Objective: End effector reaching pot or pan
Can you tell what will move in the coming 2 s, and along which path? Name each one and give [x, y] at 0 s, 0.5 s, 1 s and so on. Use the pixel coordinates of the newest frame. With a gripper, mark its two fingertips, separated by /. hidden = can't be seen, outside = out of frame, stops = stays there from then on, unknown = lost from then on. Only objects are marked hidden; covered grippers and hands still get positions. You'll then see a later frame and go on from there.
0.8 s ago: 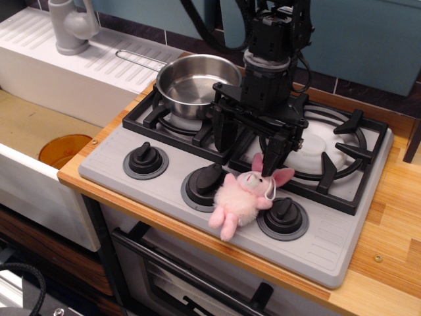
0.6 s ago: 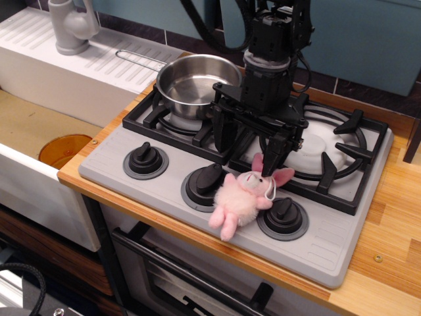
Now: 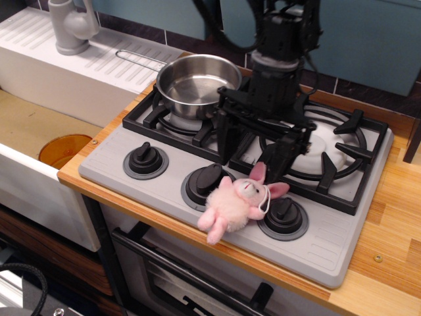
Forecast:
black robot gripper: [225, 162]/[271, 184] [251, 132]/[307, 153] [272, 90]/[324, 109] [231, 67]/[275, 84] [225, 63]/[264, 81]

